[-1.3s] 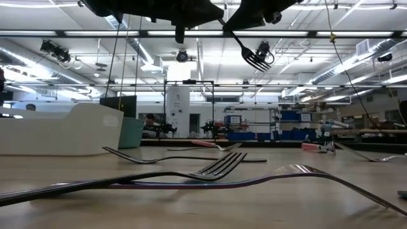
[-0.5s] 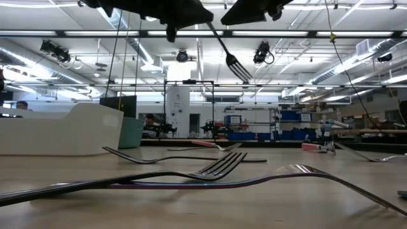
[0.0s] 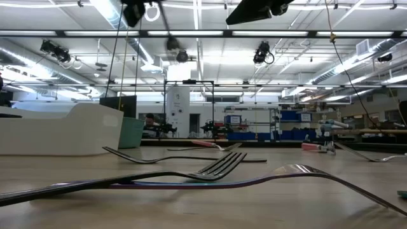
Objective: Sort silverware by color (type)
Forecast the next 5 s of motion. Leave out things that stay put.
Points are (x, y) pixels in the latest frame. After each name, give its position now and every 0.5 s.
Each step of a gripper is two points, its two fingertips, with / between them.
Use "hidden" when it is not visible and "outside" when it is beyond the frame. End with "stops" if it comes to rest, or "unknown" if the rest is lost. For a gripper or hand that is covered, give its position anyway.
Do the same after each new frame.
robot's left gripper: outside outside outside outside outside outside outside (118, 46)/(118, 44) (150, 37)/(150, 35) (184, 62)/(184, 61) (181, 81)/(182, 81)
robot's right gripper: (229, 23)/(232, 23) (228, 33)/(231, 32) (229, 37)/(232, 37) (229, 40)/(232, 39) (230, 46)/(233, 45) (229, 50)/(232, 49) (228, 50)/(231, 49) (226, 51)/(230, 50) (227, 53)/(230, 53) (229, 53)/(231, 53) (230, 59)/(233, 58)

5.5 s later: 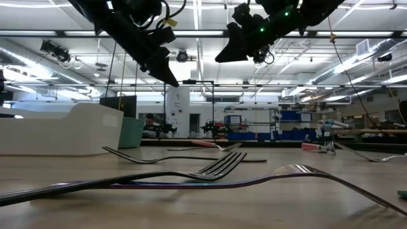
robot's left gripper: (178, 85)/(178, 85) (177, 84)/(177, 84) (174, 86)/(175, 87) (176, 85)/(176, 85) (181, 78)/(181, 79) (183, 77)/(184, 77) (190, 69)/(190, 68) (188, 64)/(189, 63) (187, 65)/(188, 64) stops
robot's right gripper: (216, 60)/(218, 61) (199, 80)/(201, 81) (198, 105)/(201, 105) (203, 112)/(206, 113) (200, 119)/(203, 120) (207, 126)/(210, 127) (206, 124)/(210, 125) (211, 132)/(216, 133) (215, 135)/(220, 135) (213, 147)/(218, 147) (216, 142)/(221, 142)

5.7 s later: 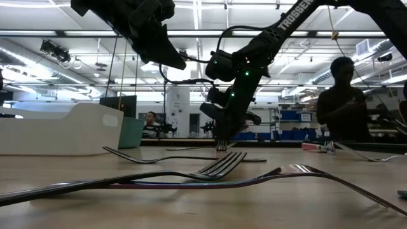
pink-handled fork: (221, 145) (221, 145) (220, 145) (220, 146) (219, 146) (234, 113) (247, 71) (252, 46) (252, 44) (249, 41) (241, 32)
robot's left gripper: (185, 67)/(186, 66) (185, 67)/(186, 66) (186, 67)/(186, 66) (186, 67)/(186, 66) (185, 68)/(185, 67) (185, 67)/(186, 67) (192, 63)/(193, 63) (192, 82)/(193, 82) (191, 79)/(193, 79) (196, 76)/(199, 73) (211, 34)/(215, 26)
robot's right gripper: (218, 142)/(223, 142) (216, 141)/(222, 142) (217, 141)/(223, 142) (218, 154)/(224, 154) (222, 153)/(224, 152) (230, 124)/(231, 124) (245, 68)/(246, 68) (253, 45)/(254, 45) (252, 47)/(253, 47) (251, 47)/(252, 47) (244, 36)/(245, 36)

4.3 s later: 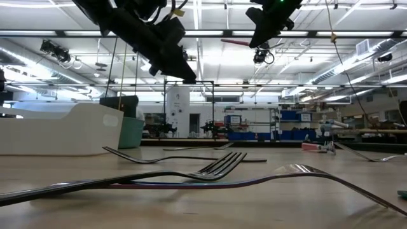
pink-handled fork: (252, 45) (244, 35) (238, 24) (233, 12) (231, 13) (226, 18) (222, 24) (217, 31) (213, 37) (193, 49) (149, 68)
robot's left gripper: (194, 78)/(196, 77) (209, 44)/(213, 38) (213, 13)/(215, 1) (210, 7)/outside (208, 6)/outside (209, 4)/(209, 3) outside (210, 5)/(210, 4) (210, 12)/(210, 11) (193, 21)/(193, 20) (152, 56)/(152, 56)
robot's right gripper: (252, 47)/(252, 47) (248, 44)/(249, 44) (236, 21)/(237, 22) (234, 16)/(235, 16) (228, 16)/(229, 17) (222, 23)/(223, 23) (221, 22)/(223, 23) (221, 22)/(223, 23) (222, 27)/(224, 27) (226, 30)/(228, 30) (232, 39)/(234, 39)

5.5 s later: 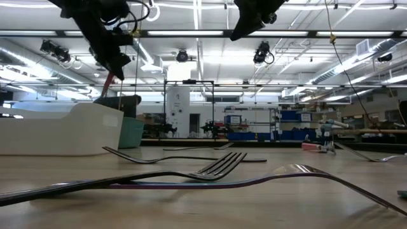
pink-handled fork: (106, 87) (105, 95) (107, 107) (115, 122) (117, 125) stops
robot's left gripper: (122, 79)/(122, 79) (113, 93)/(114, 95) (125, 88)/(126, 89) (128, 87)/(130, 88) (140, 90)/(142, 90) (148, 85)/(149, 84) (162, 70)/(162, 69) (161, 65)/(160, 64) (159, 61)/(158, 60) (157, 58)/(157, 56) (153, 55)/(152, 52)
robot's right gripper: (232, 39)/(234, 39) (232, 39)/(234, 39) (232, 40)/(234, 39) (233, 40)/(235, 40) (235, 43)/(236, 42) (232, 41)/(233, 40) (234, 47)/(236, 46) (274, 83)/(281, 83) (301, 109)/(307, 110) (251, 63)/(252, 71) (199, 74)/(197, 76)

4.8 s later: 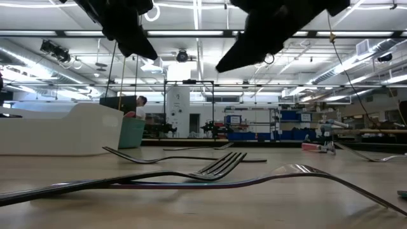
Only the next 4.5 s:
dark metal fork: (183, 157) (183, 157) (183, 157) (183, 157) (183, 157) (183, 157) (183, 157) (183, 157) (185, 144) (186, 133)
robot's left gripper: (157, 57)/(156, 55) (149, 52)/(148, 49) (148, 52)/(148, 49) (155, 45)/(155, 42) (157, 47)/(156, 44) (163, 51)/(163, 48) (164, 54)/(164, 51) (165, 55)/(164, 52) (165, 57)/(164, 54) (163, 59)/(163, 56)
robot's right gripper: (222, 65)/(219, 70) (190, 93)/(189, 95) (189, 125)/(188, 125) (189, 142)/(187, 141) (184, 137)/(182, 137) (185, 138)/(183, 138) (186, 153)/(184, 152) (184, 160)/(184, 159) (184, 159)/(184, 159) (190, 129)/(191, 129)

